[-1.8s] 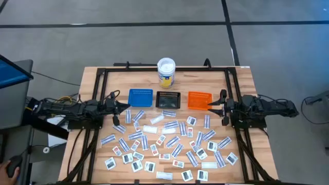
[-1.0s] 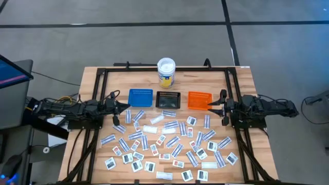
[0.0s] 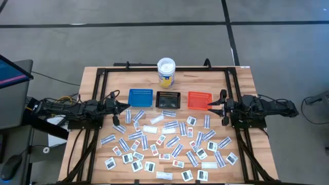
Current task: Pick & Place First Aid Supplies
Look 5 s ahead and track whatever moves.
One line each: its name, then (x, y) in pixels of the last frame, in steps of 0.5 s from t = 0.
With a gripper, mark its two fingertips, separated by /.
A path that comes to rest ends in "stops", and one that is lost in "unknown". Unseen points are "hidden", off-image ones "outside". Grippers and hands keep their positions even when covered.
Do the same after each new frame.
robot's left gripper: (130, 105)/(131, 105) (130, 105)/(130, 105) (130, 105)/(130, 105) (130, 105)/(130, 105) (127, 98)/(127, 98) (128, 92)/(128, 92) (136, 85)/(139, 88) (135, 88)/(138, 92) (139, 97)/(141, 100) (144, 113)/(145, 117) (142, 112)/(144, 115)
robot's right gripper: (208, 109)/(208, 105) (208, 109)/(208, 105) (208, 109)/(208, 105) (208, 109)/(208, 105) (208, 109)/(208, 105) (208, 109)/(208, 105) (208, 109)/(208, 105) (208, 109)/(208, 105) (208, 109)/(208, 104) (211, 101)/(211, 96) (214, 97)/(214, 92)

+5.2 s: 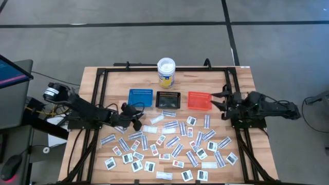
blue-striped bandage packet: (138, 116) (138, 116) (140, 114) (142, 106) (142, 98) stops
robot's left gripper: (142, 112)/(143, 114) (140, 113)/(142, 115) (141, 115)/(141, 115) (147, 107)/(147, 107) (143, 94)/(143, 94) (145, 96)/(147, 99) (140, 110)/(142, 113) (128, 112)/(131, 114) (124, 112)/(127, 113) stops
robot's right gripper: (209, 101)/(210, 95) (202, 106)/(202, 98) (199, 107)/(199, 100) (194, 108)/(195, 103) (189, 109)/(190, 104) (175, 108)/(176, 101) (168, 109)/(169, 104) (165, 114)/(165, 110) (164, 114)/(165, 110) (164, 115)/(165, 111) (173, 120)/(173, 116)

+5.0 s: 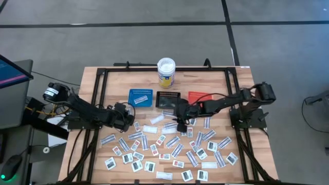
blue-striped bandage packet: (127, 115) (130, 112) (139, 102) (138, 96) stops
robot's left gripper: (125, 111)/(127, 112) (134, 113)/(134, 113) (143, 100)/(143, 100) (137, 90)/(137, 91) (144, 92)/(146, 94) (144, 116)/(145, 118) (142, 124)/(144, 129) (137, 123)/(139, 129) (137, 124)/(139, 128) (139, 126)/(139, 126) (138, 118)/(140, 122)
robot's right gripper: (173, 120)/(173, 116) (186, 124)/(186, 120) (191, 116)/(191, 112) (190, 112)/(190, 109) (190, 113)/(190, 109) (190, 113)/(190, 109) (190, 118)/(190, 113) stops

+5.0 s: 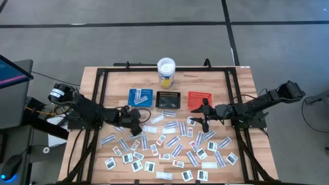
small red and white packet: hidden hidden (137, 126) (139, 126) (153, 120) (170, 116) (184, 113) (186, 110) (186, 107) (189, 103) (192, 98)
robot's left gripper: (138, 118)/(140, 122) (137, 120)/(139, 125) (134, 120)/(137, 125) (136, 122)/(137, 123) (153, 118)/(153, 118) (170, 113)/(170, 114) (182, 108)/(182, 108) (183, 104)/(183, 104) (185, 105)/(185, 106) (185, 104)/(185, 104) (180, 102)/(181, 105)
robot's right gripper: (190, 118)/(190, 112) (190, 118)/(190, 112) (190, 118)/(190, 112) (190, 118)/(190, 112) (189, 114)/(190, 108) (188, 110)/(189, 106) (189, 112)/(189, 108) (189, 110)/(189, 106) (189, 109)/(189, 105) (189, 109)/(189, 108) (192, 102)/(192, 102)

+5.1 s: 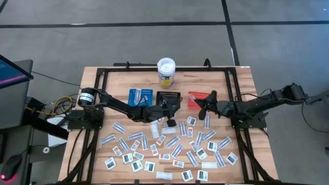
small red and white packet: (192, 98) (202, 105) stops
white bandage packet: (155, 131) (155, 131) hidden (155, 131) (155, 131) (155, 130) (154, 117) (147, 106) (141, 98) stops
robot's left gripper: (178, 104)/(180, 108) (172, 118)/(174, 122) (165, 128)/(166, 132) (154, 125)/(155, 129) (152, 123)/(154, 128) (152, 126)/(153, 128) (153, 110)/(153, 111) (140, 89)/(141, 89) (135, 91)/(138, 93) (137, 95)/(140, 97) (135, 92)/(138, 93)
robot's right gripper: (195, 99)/(195, 99) (203, 102)/(203, 102) (197, 104)/(199, 101) (192, 112)/(194, 107) (190, 112)/(191, 107) (190, 110)/(191, 106) stops

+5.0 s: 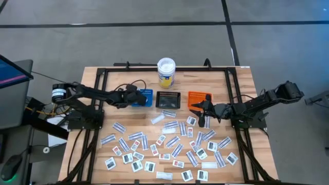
white bandage packet: (157, 119) (157, 119) (157, 119) (157, 119) (158, 119) (159, 118) (159, 119) (160, 118) (161, 113) (151, 101) (142, 98)
robot's left gripper: (135, 92)/(138, 93) (145, 95)/(147, 96) (155, 117)/(156, 119) (155, 117)/(158, 122) (157, 120)/(157, 122) (159, 121)/(159, 121) (156, 120)/(156, 122) (154, 121)/(155, 123) (156, 121)/(156, 121) (145, 100)/(146, 100) (148, 98)/(150, 101)

